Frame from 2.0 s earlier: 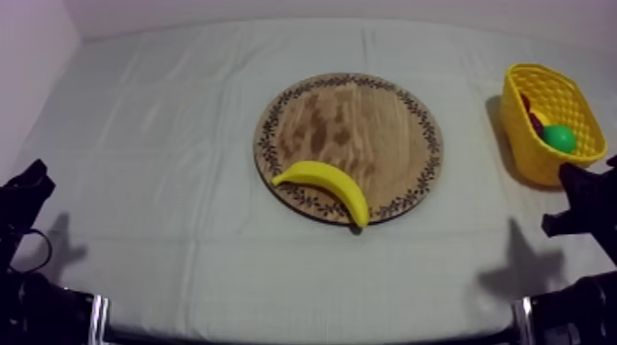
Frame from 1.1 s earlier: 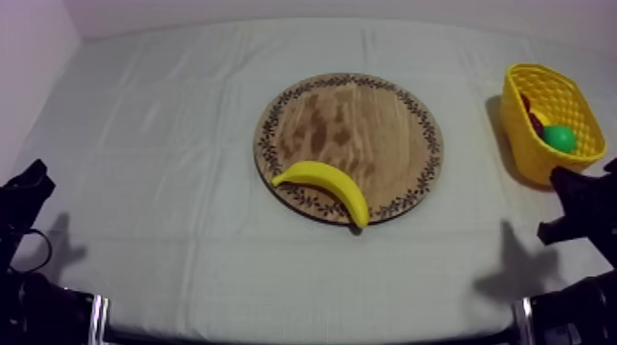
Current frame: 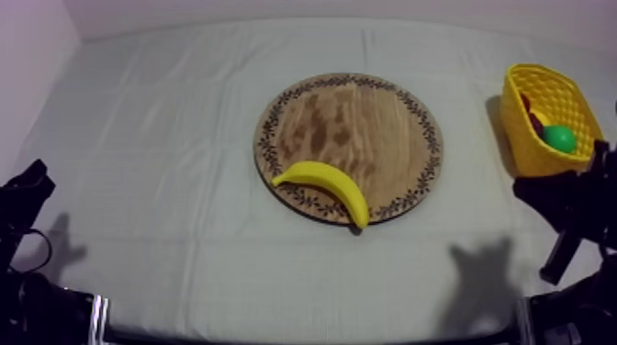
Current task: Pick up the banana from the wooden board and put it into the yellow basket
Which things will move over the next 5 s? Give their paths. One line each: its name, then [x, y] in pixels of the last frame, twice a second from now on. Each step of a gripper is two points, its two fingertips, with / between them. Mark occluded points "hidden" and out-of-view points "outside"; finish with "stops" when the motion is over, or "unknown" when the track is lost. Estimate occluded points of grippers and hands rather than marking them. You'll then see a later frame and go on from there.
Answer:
yellow banana: [330, 182] [330, 182] [330, 182] [330, 182] [330, 182] [330, 182] [330, 182] [330, 182] [330, 182] [330, 182] [329, 169]
robot's right gripper: [518, 183]/[518, 183] [515, 114]/[515, 114] [452, 86]/[452, 85] [369, 71]/[370, 70] [340, 92]/[354, 64] [332, 124]/[369, 56] [335, 166]/[367, 102] [327, 185]/[358, 129] [318, 191]/[348, 140] [319, 183]/[339, 153] [322, 170]/[335, 150]

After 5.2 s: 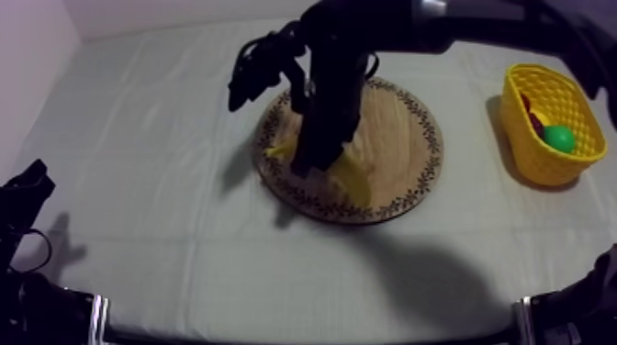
yellow banana: [329, 164] [337, 111] [362, 61] [438, 20] [525, 20] [564, 41] [562, 74] [551, 96] [549, 108] [547, 119] [547, 124]
green round fruit: [558, 140] [558, 140] [558, 140] [558, 140] [558, 140] [558, 140] [558, 140] [560, 143] [563, 147] [566, 152] [567, 154]
robot's right gripper: [320, 158]/[334, 137] [324, 99]/[339, 76] [343, 55]/[361, 33] [424, 10]/outside [512, 10]/[532, 7] [562, 29]/[581, 28] [554, 67]/[573, 66] [534, 94]/[559, 93] [528, 94]/[573, 92] [545, 78]/[575, 77] [560, 76]/[568, 76]

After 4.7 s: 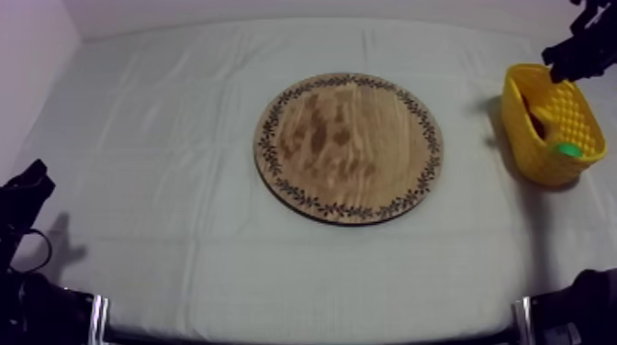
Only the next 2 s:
robot's right gripper: [553, 73]/[574, 72] [567, 88]/[569, 87] [565, 136]/[566, 136] [555, 172]/[555, 172] [558, 170]/[558, 170]

